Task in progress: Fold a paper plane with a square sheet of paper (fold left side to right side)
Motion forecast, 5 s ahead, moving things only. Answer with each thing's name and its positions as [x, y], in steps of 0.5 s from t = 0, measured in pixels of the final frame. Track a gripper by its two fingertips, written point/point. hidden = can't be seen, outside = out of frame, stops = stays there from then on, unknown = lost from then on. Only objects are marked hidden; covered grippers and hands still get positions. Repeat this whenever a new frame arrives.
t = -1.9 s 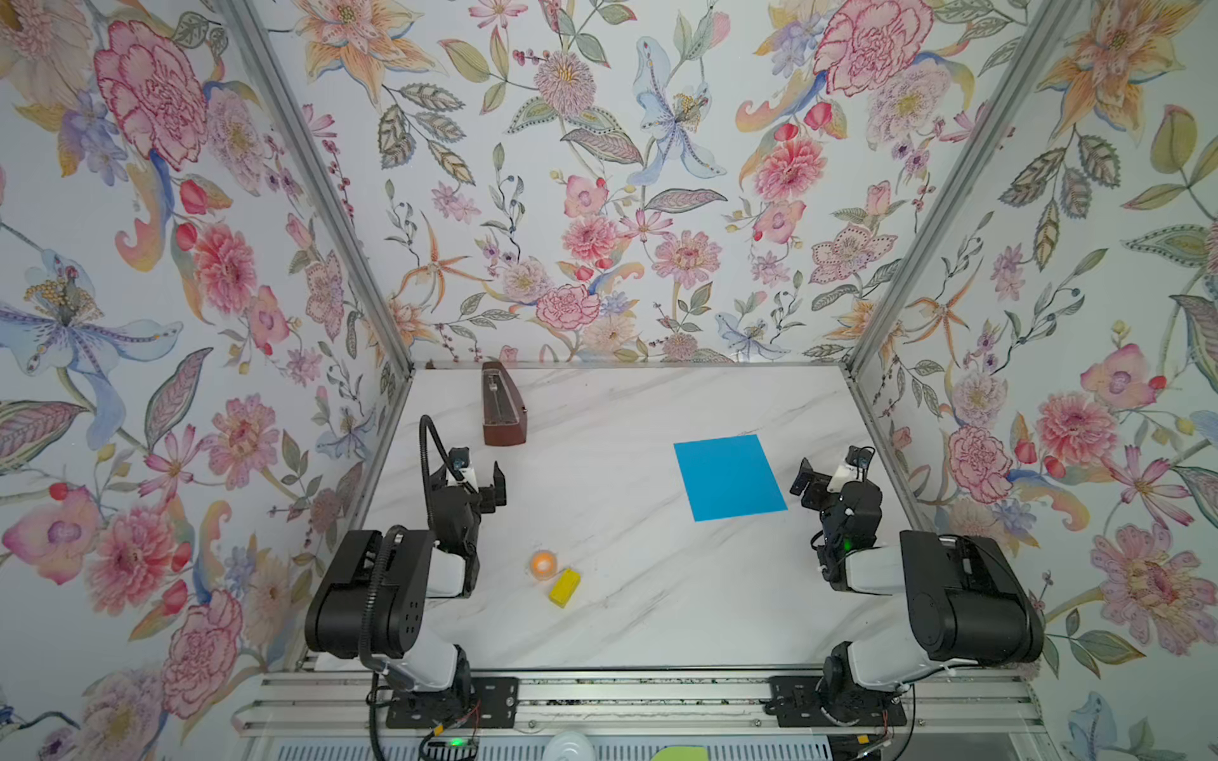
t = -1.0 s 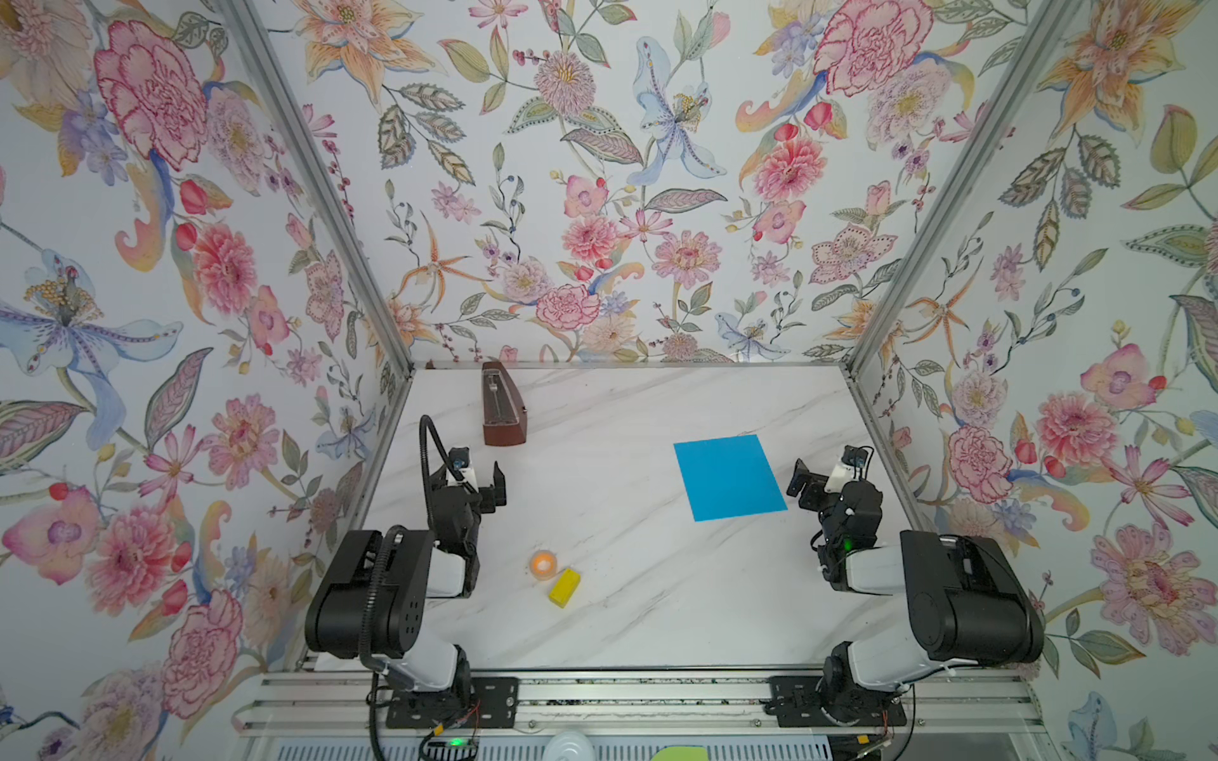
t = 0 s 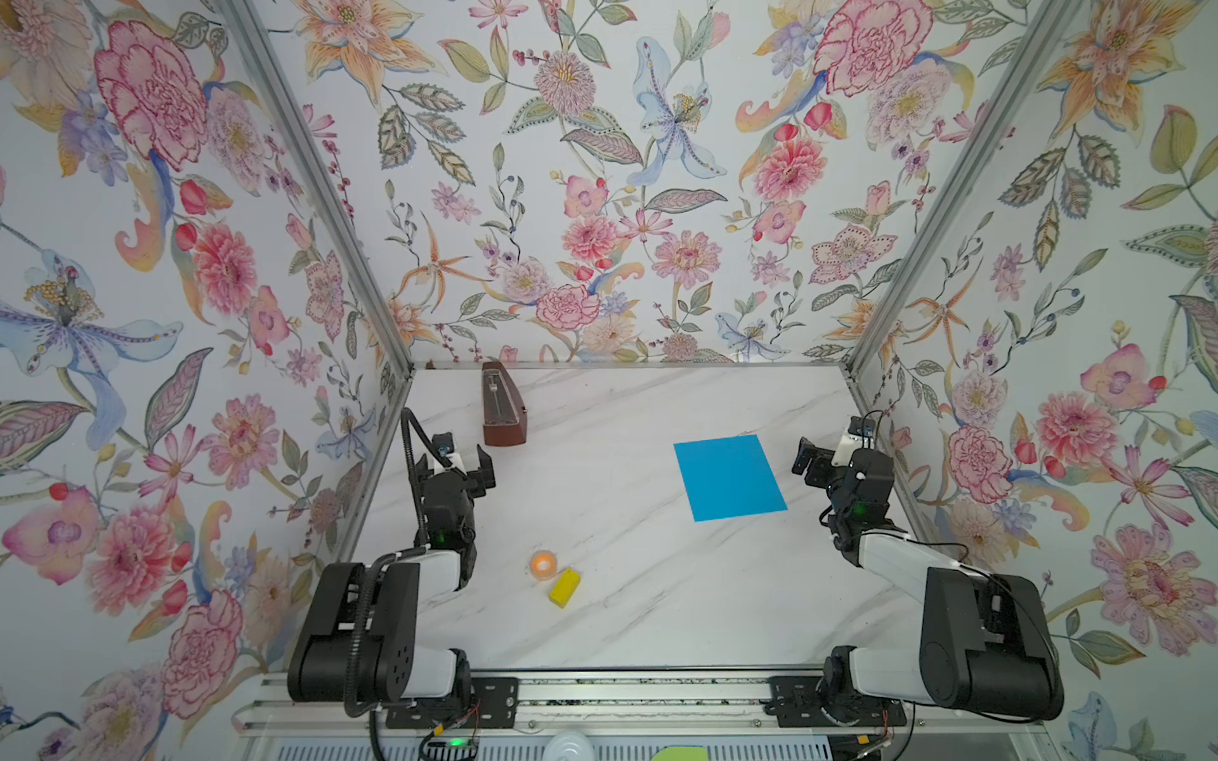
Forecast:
blue square paper sheet: [729, 476] [729, 476] [725, 478] [676, 502] [666, 512] [662, 516] [662, 516] [662, 516] [653, 509] [658, 508] [665, 511]
left gripper: [478, 445]/[491, 460] [499, 432]/[512, 459] [529, 443]/[539, 474] [561, 455]/[565, 485] [590, 476]/[592, 503] [614, 489]/[615, 515] [636, 495]/[636, 523] stops
right gripper: [803, 438]/[792, 470] [765, 443]/[773, 462] [731, 474]/[740, 483] [683, 500]/[693, 512] [671, 504]/[680, 516] [675, 505]/[692, 517] [689, 502]/[719, 517] [679, 500]/[714, 516] [654, 502]/[688, 525] [660, 505]/[694, 539] [685, 503]/[713, 529]

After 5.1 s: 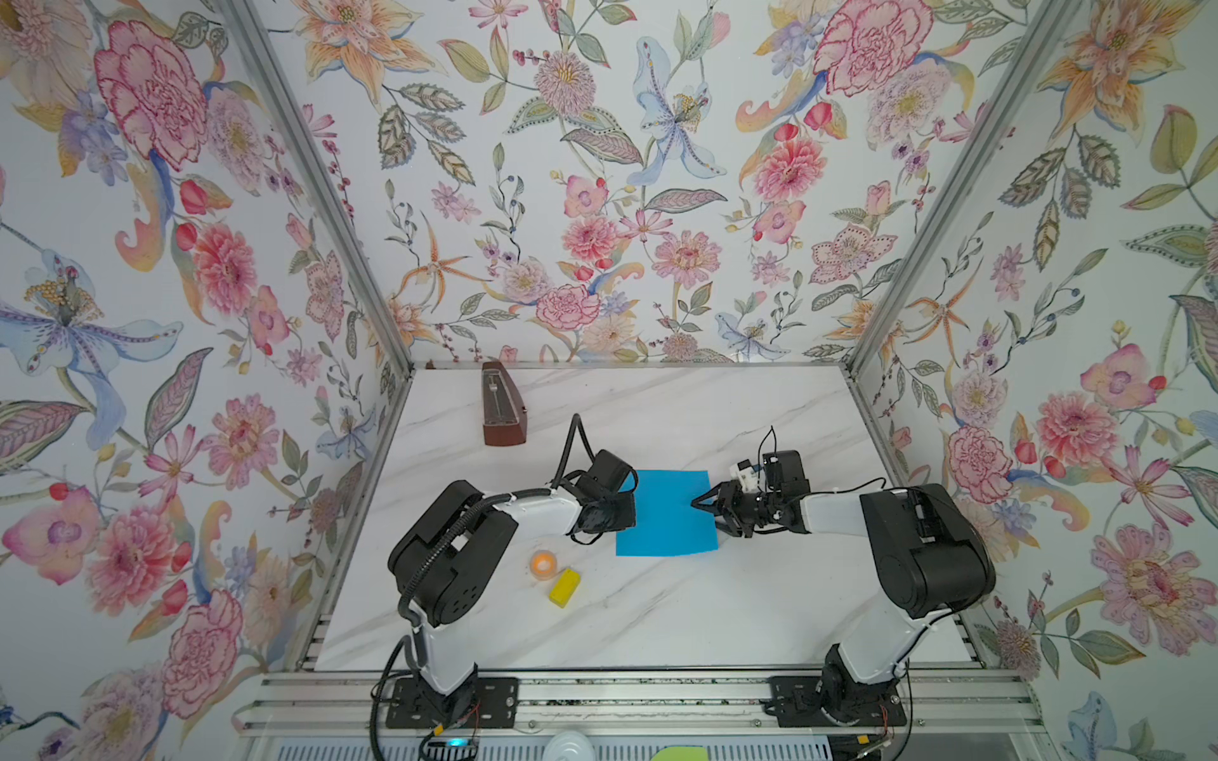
blue square paper sheet: [666, 512] [666, 510] [668, 514] [698, 450] [709, 412] [696, 423] [693, 438] [692, 418] [691, 425] [688, 449] [682, 483]
left gripper: [634, 497]/[634, 525] [634, 497]/[634, 525] [626, 493]/[626, 523] [619, 446]/[625, 474] [613, 424]/[639, 445] [623, 417]/[644, 445] [625, 419]/[633, 447] [627, 423]/[638, 434] [632, 428]/[638, 434] [636, 447]/[639, 451] [639, 479]/[642, 484]
right gripper: [691, 502]/[718, 525] [693, 497]/[714, 510] [700, 500]/[704, 506] [716, 443]/[721, 449] [737, 426]/[741, 432] [746, 437]/[750, 443] [749, 436]/[752, 441] [752, 436]/[753, 442] [750, 439]/[752, 444] [742, 442]/[744, 448] [727, 448]/[729, 454]

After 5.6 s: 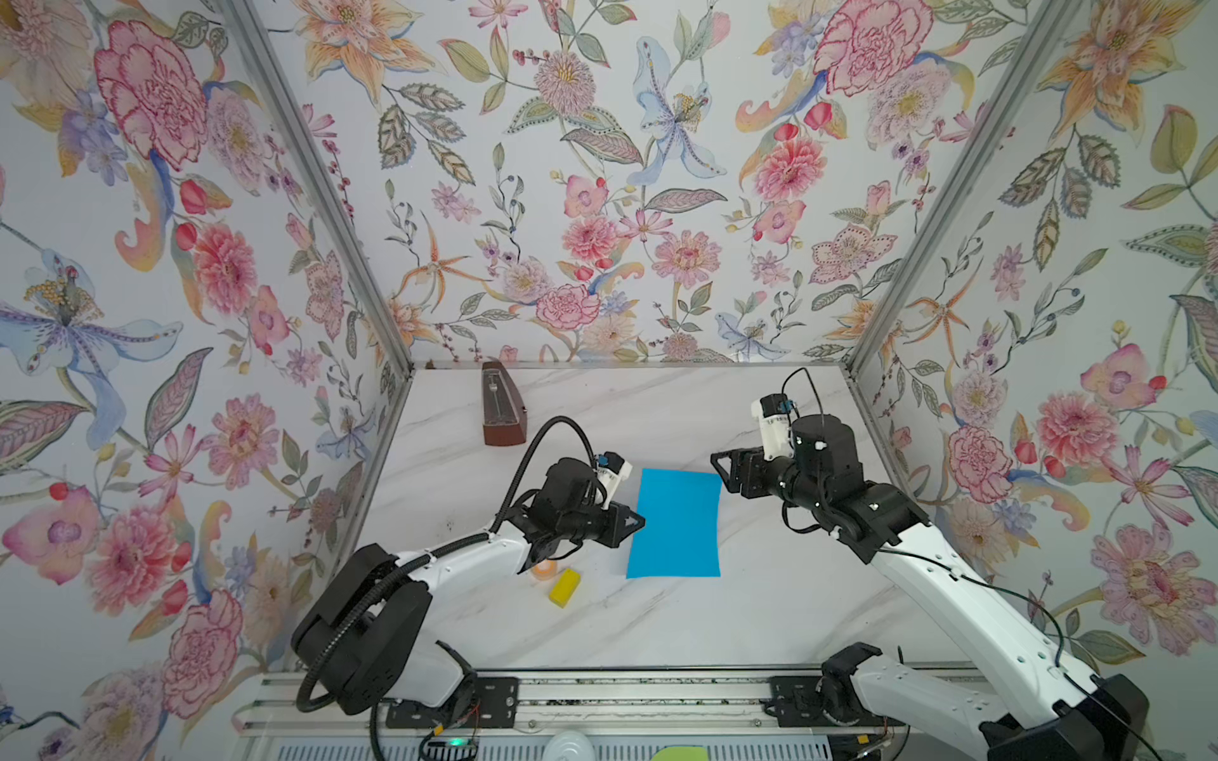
blue square paper sheet: [676, 525] [653, 544] [638, 531] [636, 530] [637, 529] [644, 530] [650, 529] stops
left gripper: [643, 517]/[645, 523] [615, 527]/[615, 533] [599, 519]/[599, 525] [599, 520]/[599, 526] [605, 522]/[605, 527] [628, 519]/[628, 524] [644, 516]/[644, 519] stops
right gripper: [710, 455]/[712, 460] [693, 504]/[697, 510] [672, 519]/[674, 525] [667, 523]/[669, 528] [666, 525]/[668, 529] [666, 525]/[668, 529] [666, 525]/[668, 529] [666, 525]/[668, 529] [661, 514]/[663, 519] [651, 509]/[652, 514] [649, 513]/[651, 517]

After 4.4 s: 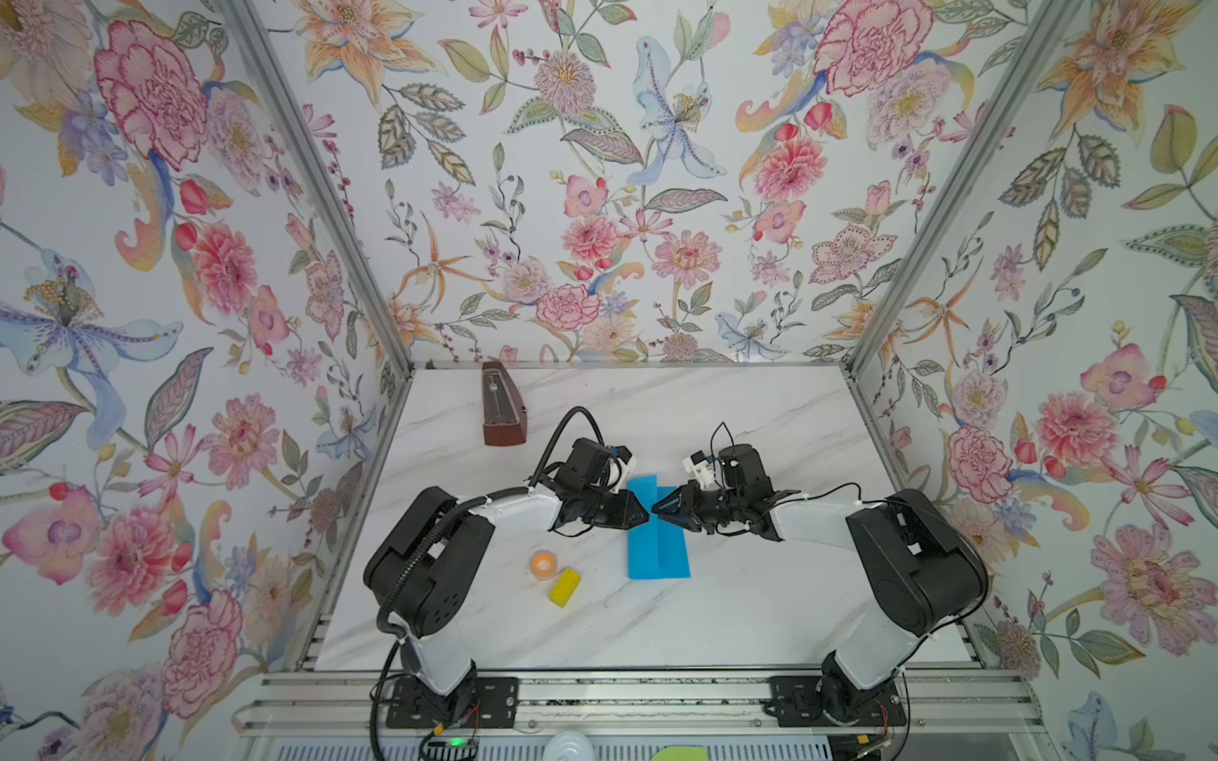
right gripper: [651, 508]/[653, 514] [649, 512]/[651, 517] [653, 515]/[655, 519] [665, 518]/[667, 522] [671, 522]/[673, 528] stops

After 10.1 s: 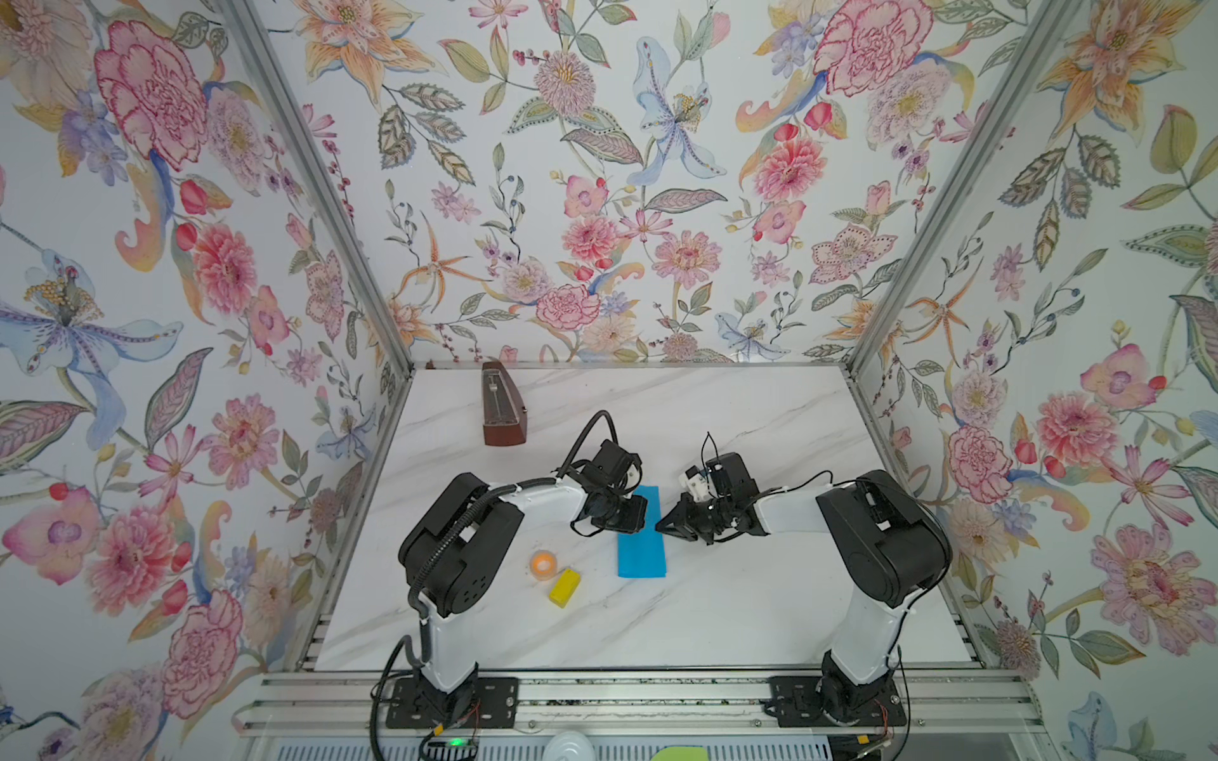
left gripper: [643, 523]/[643, 529] [629, 524]/[629, 530] [617, 525]/[617, 531] [613, 523]/[612, 529] [632, 514]/[630, 519] [617, 519]/[616, 524] [616, 517]/[614, 522] [623, 513]/[621, 519] [612, 506]/[610, 511] [625, 510]/[623, 516] [622, 506]/[620, 512]

